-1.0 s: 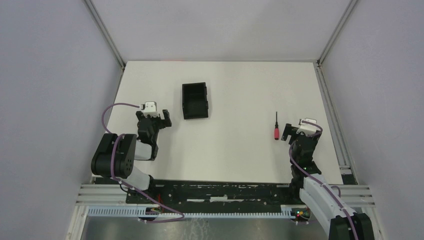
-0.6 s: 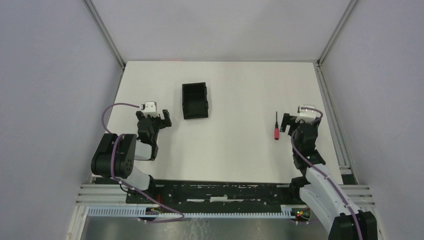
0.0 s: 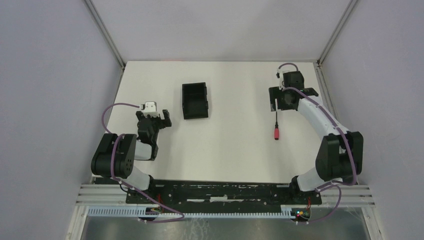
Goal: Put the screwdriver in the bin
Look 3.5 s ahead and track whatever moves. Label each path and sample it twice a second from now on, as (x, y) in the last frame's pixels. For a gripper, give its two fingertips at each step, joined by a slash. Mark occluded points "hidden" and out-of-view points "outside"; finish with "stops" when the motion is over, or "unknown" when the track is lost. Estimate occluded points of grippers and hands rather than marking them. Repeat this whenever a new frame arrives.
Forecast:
red-handled screwdriver: (276, 127) (278, 127) (278, 98) (212, 84) (193, 91) (194, 99) (196, 104) (196, 105)
robot's right gripper: (272, 108)/(288, 106) (278, 132)/(278, 132) (279, 105)/(280, 105) (230, 91)/(231, 90) (194, 95)/(196, 94) (193, 102)/(200, 98) (188, 90)/(204, 80) (244, 95)/(262, 88)

